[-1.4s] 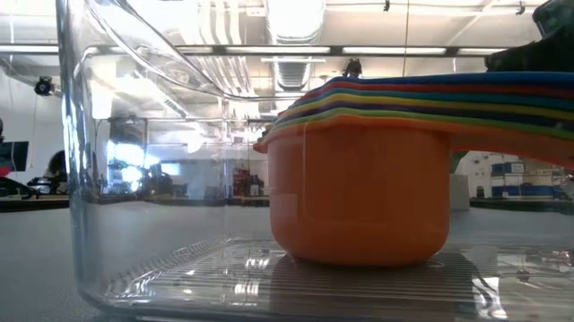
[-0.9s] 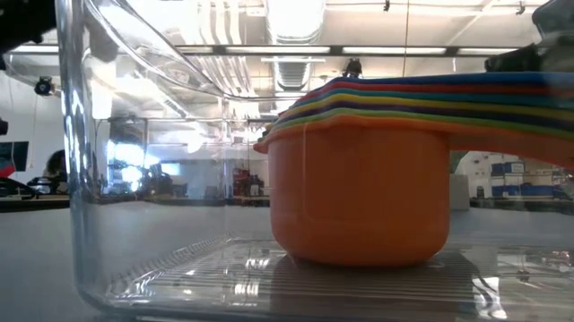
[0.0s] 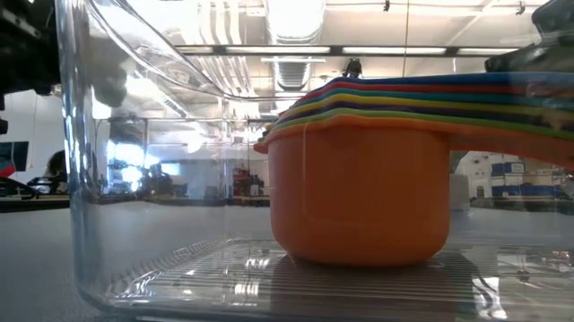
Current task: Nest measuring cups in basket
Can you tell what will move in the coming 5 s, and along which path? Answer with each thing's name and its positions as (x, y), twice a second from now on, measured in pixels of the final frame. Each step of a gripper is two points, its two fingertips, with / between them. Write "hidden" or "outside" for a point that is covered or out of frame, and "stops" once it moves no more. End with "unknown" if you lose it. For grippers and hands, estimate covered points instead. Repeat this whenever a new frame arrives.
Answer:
robot's left gripper: (131, 46)/(130, 46) (144, 93)/(144, 92) (126, 93)/(125, 92) (144, 86)/(144, 85) stops

